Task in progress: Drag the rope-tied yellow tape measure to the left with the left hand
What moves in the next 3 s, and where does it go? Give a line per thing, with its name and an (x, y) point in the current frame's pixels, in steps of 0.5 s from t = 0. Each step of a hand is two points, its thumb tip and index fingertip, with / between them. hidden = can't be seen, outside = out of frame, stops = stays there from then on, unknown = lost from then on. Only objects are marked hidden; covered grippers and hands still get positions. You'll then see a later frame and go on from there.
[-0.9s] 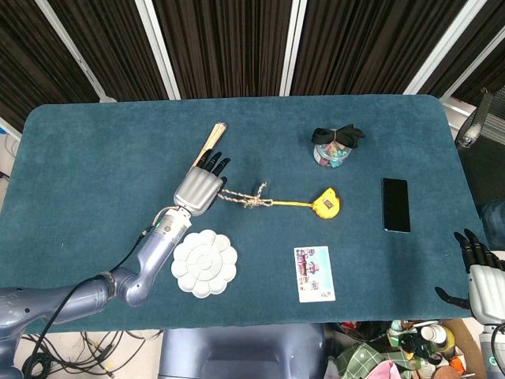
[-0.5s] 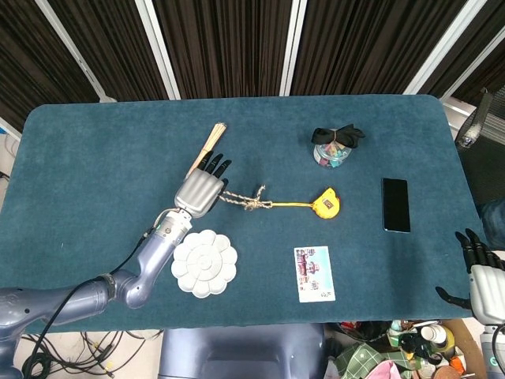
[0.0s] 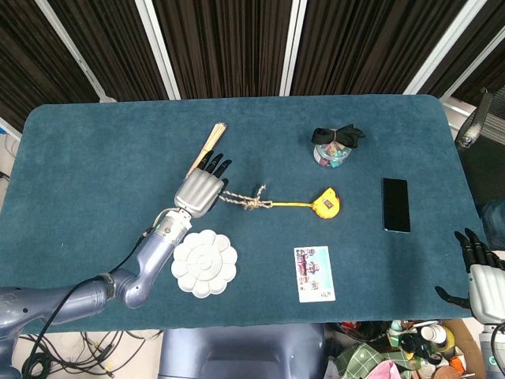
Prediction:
yellow tape measure: (324, 205) (320, 205) (288, 205) (231, 208) (174, 214) (145, 219) (140, 220)
knotted beige rope: (249, 201) (244, 198) (211, 194) (148, 198) (85, 207) (64, 225) (65, 234)
left robot hand: (220, 193)/(225, 184) (212, 193)/(216, 184) (176, 187)/(180, 178) (110, 191)/(112, 183) (43, 201)/(43, 193) (35, 208)/(37, 196) (85, 215)/(95, 182)

